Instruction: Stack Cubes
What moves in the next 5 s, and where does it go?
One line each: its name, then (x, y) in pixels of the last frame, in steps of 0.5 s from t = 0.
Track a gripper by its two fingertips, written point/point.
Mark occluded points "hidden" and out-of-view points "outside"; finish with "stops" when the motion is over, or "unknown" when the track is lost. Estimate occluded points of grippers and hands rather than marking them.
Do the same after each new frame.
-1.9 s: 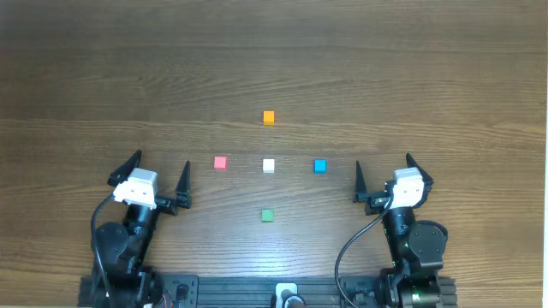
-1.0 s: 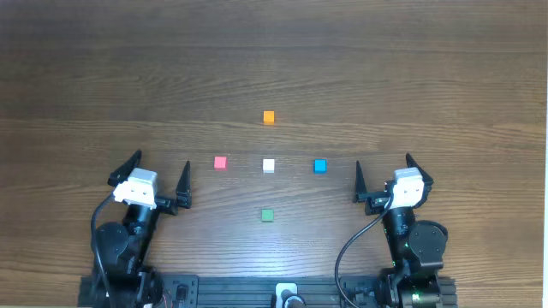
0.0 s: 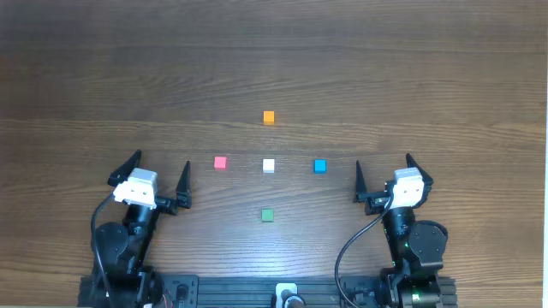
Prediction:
robot's left gripper: (144, 152)/(189, 161) (153, 131)/(196, 139) (195, 138)/(235, 137) (203, 158)/(241, 156) (206, 155)/(242, 155) (206, 159)/(238, 160) (212, 161)/(235, 162) (218, 162)/(229, 163) (221, 161)/(229, 161) (261, 155)/(269, 155) (270, 158)/(278, 158)

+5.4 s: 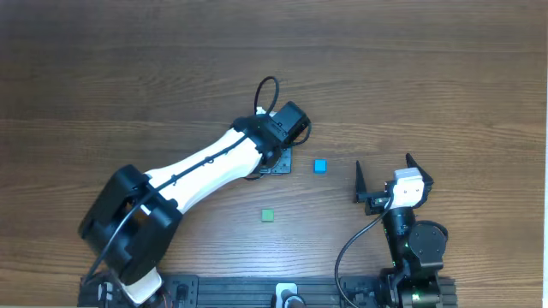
robot's left gripper: (269, 160)/(276, 160) (268, 162)/(276, 162) (267, 161)/(275, 161) (268, 159)/(276, 159) (268, 159)/(276, 159) (265, 160)/(278, 160) (255, 152)/(291, 151) (258, 112)/(291, 109) (261, 118)/(285, 116) (266, 118)/(281, 117) (268, 118)/(275, 118)

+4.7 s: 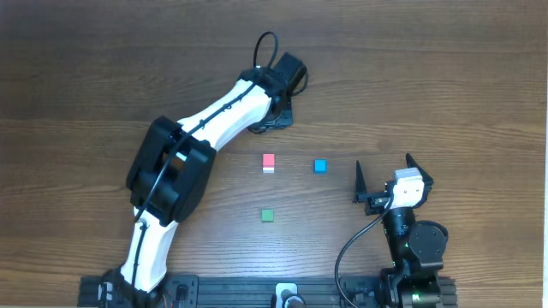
robot's left gripper: (267, 119)/(278, 118) (268, 119)/(275, 118) (279, 121)/(287, 121) (269, 150)/(278, 150) (269, 155)/(277, 154) (269, 156)/(277, 156) (269, 156)/(277, 156) (269, 156)/(277, 156) (267, 158)/(276, 158) (257, 159)/(287, 157) (240, 114)/(280, 104)

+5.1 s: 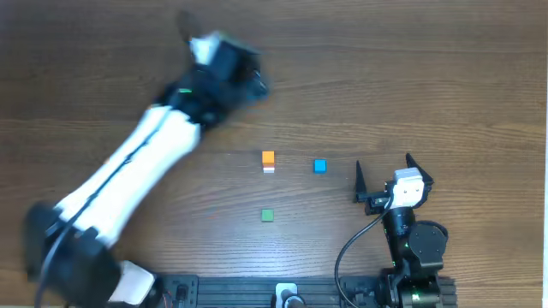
robot's left gripper: (222, 93)/(263, 79) (120, 97)/(163, 82) (119, 145)/(164, 143) (129, 150)/(176, 154) stops
robot's right gripper: (362, 161)/(409, 154) (362, 161)/(409, 154) (362, 161)/(409, 154) (362, 161)/(409, 154) (362, 161)/(409, 154) (362, 161)/(409, 154) (363, 156)/(408, 149) (336, 154)/(371, 146) (263, 194)/(302, 184) (254, 213)/(295, 209) (255, 213)/(293, 213)

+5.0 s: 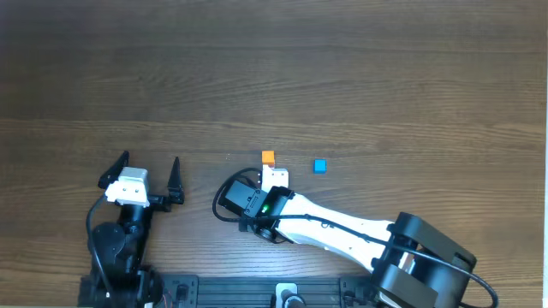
robot's right gripper: (255, 213)/(293, 213) (257, 214)/(288, 214) (260, 214)/(280, 214) (265, 214)/(272, 214) (273, 214)/(279, 213) (271, 150)/(278, 151) (266, 155)/(272, 155) stops

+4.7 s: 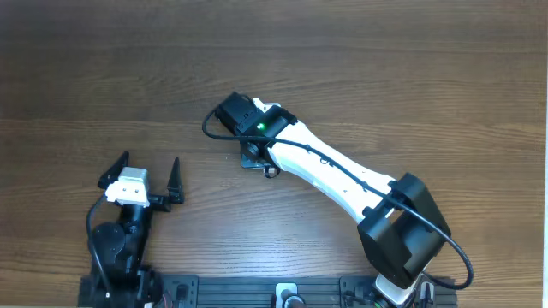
robot's right gripper: (266, 154)/(273, 154) (265, 154)/(275, 154) (262, 154)/(276, 153) (251, 144)/(292, 141) (306, 132)/(349, 134) (308, 163)/(342, 163) (313, 166)/(328, 166) (317, 164)/(323, 164) (288, 140)/(295, 139) (270, 151)/(276, 151) (268, 152)/(274, 151)

